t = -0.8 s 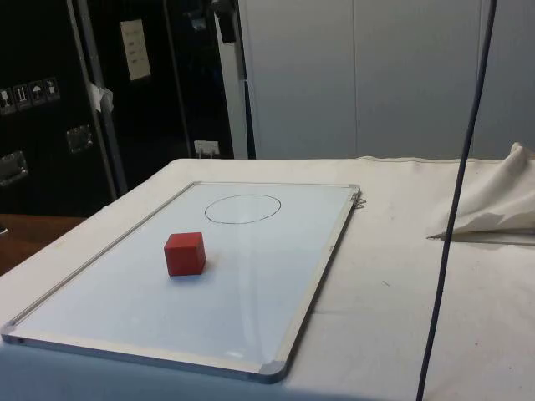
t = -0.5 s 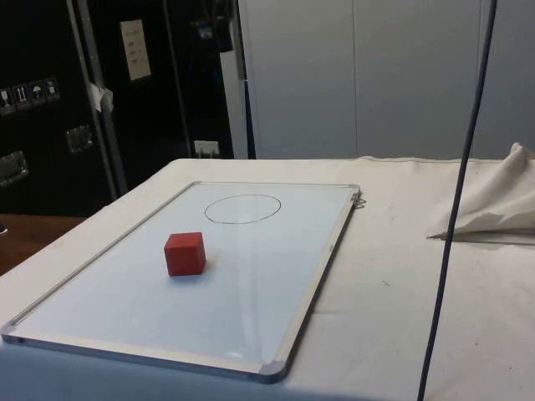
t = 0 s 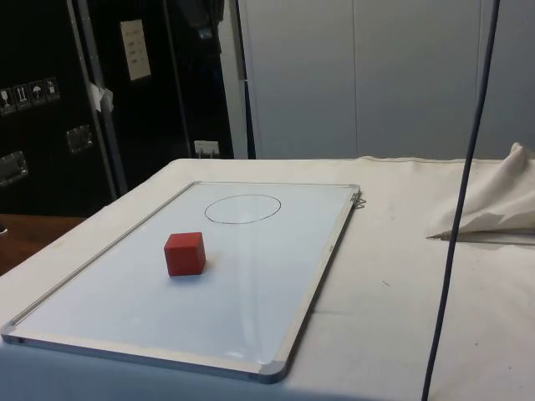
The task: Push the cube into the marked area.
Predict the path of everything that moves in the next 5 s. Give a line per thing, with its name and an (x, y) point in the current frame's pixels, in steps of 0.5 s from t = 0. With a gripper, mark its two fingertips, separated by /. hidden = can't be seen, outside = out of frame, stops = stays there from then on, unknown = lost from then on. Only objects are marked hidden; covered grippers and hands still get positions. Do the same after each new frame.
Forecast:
red cube: (185, 254) (185, 254) (185, 254) (185, 254) (185, 254) (185, 254) (185, 254) (185, 254) (186, 253) (194, 245) (202, 235)
black robot gripper: (211, 55)/(213, 53) (187, 60)/(190, 58) (166, 97)/(169, 96) (145, 136)/(148, 134) (125, 183)/(127, 181) (127, 227)/(129, 225) (141, 259)/(143, 256) (157, 285)/(160, 282) (169, 284)/(171, 282) (180, 266)/(182, 264) (191, 249)/(194, 247)

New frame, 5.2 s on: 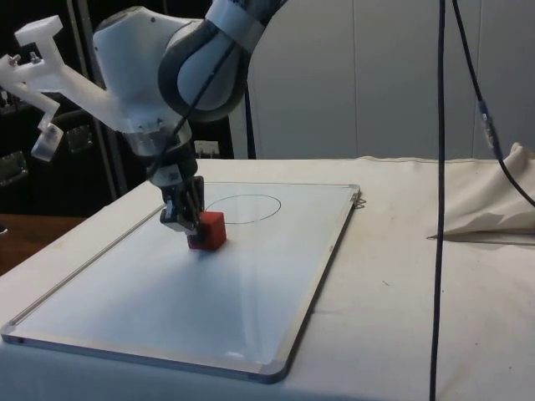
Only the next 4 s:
red cube: (206, 231) (217, 219) (225, 210) (233, 201) (237, 197) stops
black robot gripper: (196, 243)/(199, 241) (211, 228)/(213, 226) (220, 214)/(222, 212) (229, 200)/(231, 198) (229, 197)/(231, 195) (222, 200)/(224, 198) (214, 204)/(217, 202) (206, 209)/(208, 207) (199, 212)/(201, 211)

